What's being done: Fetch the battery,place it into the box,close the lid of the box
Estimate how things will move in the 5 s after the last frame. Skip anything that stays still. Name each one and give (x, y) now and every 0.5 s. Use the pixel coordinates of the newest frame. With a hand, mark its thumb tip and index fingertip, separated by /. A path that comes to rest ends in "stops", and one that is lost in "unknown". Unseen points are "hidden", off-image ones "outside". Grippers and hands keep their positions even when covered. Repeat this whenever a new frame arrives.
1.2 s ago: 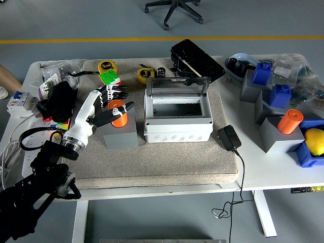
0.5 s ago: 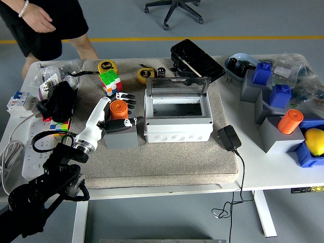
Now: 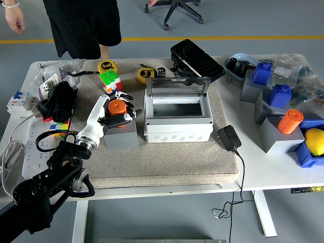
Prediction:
orange cylindrical battery: (119, 114) (120, 114) (131, 108) (150, 103) (182, 109) (186, 110) (180, 107) (174, 111) stops
white and black robot hand: (141, 111)/(133, 99) (140, 106)/(132, 105) (153, 102)/(145, 100) (174, 103)/(165, 95) (204, 121)/(199, 95) (206, 122)/(204, 98) (200, 118)/(201, 96) (205, 124)/(204, 102) (213, 119)/(210, 99) (211, 91)/(207, 67) (197, 84)/(192, 56)
human hand with bracelet on the left: (23, 28)/(22, 33) (60, 51)/(58, 54) (87, 48)/(85, 51) (108, 43)/(105, 47) (106, 52)/(104, 56) stops
human hand with watch on the right: (149, 3)/(150, 6) (160, 21)/(162, 28) (164, 51)/(170, 61) (166, 77)/(174, 89) stops

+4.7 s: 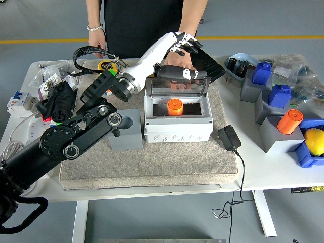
transparent box lid: (178, 86) (178, 86) (179, 90) (179, 97) (178, 104) stops
white and black robot hand: (206, 74)/(201, 46) (191, 90)/(186, 62) (195, 102)/(190, 77) (197, 114)/(192, 91) (196, 110)/(191, 90) (170, 70)/(164, 56) (103, 43)/(96, 38) (78, 41)/(71, 38) (71, 44)/(64, 40) (67, 44)/(60, 41) (69, 42)/(62, 39)
human hand with bracelet on the left: (104, 54)/(102, 58) (104, 54)/(103, 58) (105, 54)/(103, 58) (105, 51)/(104, 55) (105, 41)/(103, 46) outside outside outside outside outside outside
human hand with watch on the right: (166, 77)/(174, 90) (166, 77)/(174, 89) (167, 75)/(174, 88) (167, 74)/(173, 87) (161, 70)/(168, 79) (140, 51)/(153, 53) outside outside outside outside outside

